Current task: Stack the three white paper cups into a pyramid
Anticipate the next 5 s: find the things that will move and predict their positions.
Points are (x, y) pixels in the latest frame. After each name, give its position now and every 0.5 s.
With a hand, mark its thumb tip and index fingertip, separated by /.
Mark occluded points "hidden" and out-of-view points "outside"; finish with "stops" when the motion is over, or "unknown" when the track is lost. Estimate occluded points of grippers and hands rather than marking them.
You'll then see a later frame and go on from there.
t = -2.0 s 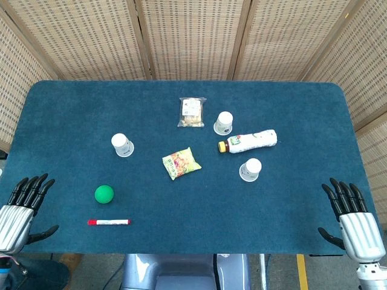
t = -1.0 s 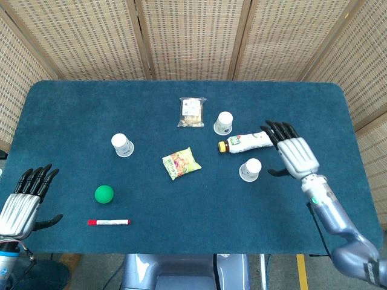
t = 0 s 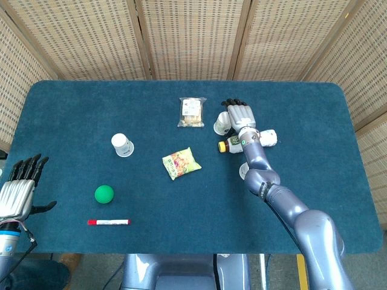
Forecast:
white paper cup: (223, 123) (222, 121) (211, 126) (194, 150) (217, 169) (229, 170) stops
left robot hand: (56, 202)/(48, 158) (57, 202)/(50, 158) (60, 205)/(53, 160) (62, 211)/(57, 165) (62, 216)/(58, 169) (62, 217)/(59, 170) (63, 217)/(60, 170) (67, 206)/(66, 161) (90, 171)/(97, 129) (107, 159)/(117, 120) (121, 158)/(130, 126)
right robot hand: (227, 131)/(221, 103) (221, 130)/(219, 110) (210, 132)/(208, 117) (196, 157)/(189, 142) (218, 178)/(208, 163) (231, 183)/(213, 160) (235, 185)/(210, 153) (249, 183)/(228, 147) (297, 195)/(293, 154) (312, 200)/(314, 158) (314, 199)/(317, 157)

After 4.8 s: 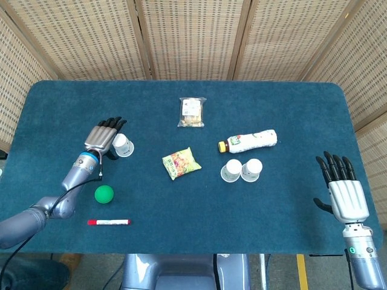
white paper cup: (123, 145) (132, 147) (148, 158) (188, 200) (196, 207) (197, 207) (197, 207) (197, 207) (196, 207) (195, 201) (213, 177)
left robot hand: (117, 158)/(126, 121) (127, 158)/(135, 133) (144, 167)/(151, 152) (183, 206)/(193, 196) (190, 209)/(219, 186) (130, 168)/(144, 128) (68, 178)/(56, 133) (59, 186)/(47, 141) (60, 186)/(49, 140) stops
right robot hand: (314, 199)/(316, 157) (315, 198)/(318, 156) (316, 197)/(320, 155) (318, 196)/(323, 154) (319, 196)/(325, 154) (313, 199)/(316, 157) (271, 208)/(254, 170) (224, 216)/(196, 187) (207, 214)/(184, 191) (201, 208)/(187, 188) (217, 185)/(211, 165)

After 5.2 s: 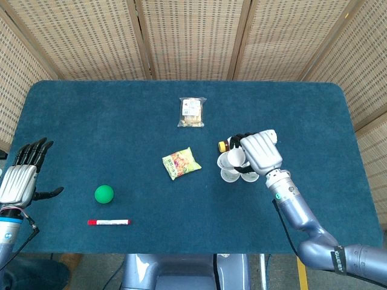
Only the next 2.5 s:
white paper cup: (231, 159) (252, 161) (249, 163) (251, 162) stops
left robot hand: (63, 188)/(53, 142) (65, 189)/(56, 143) (65, 189)/(56, 143) (63, 193)/(54, 147) (62, 197)/(52, 151) (60, 199)/(50, 153)
right robot hand: (235, 168)/(231, 147) (254, 168)/(252, 147) (251, 169)/(249, 150) (273, 180)/(274, 151) (296, 190)/(299, 152) (310, 196)/(314, 152)

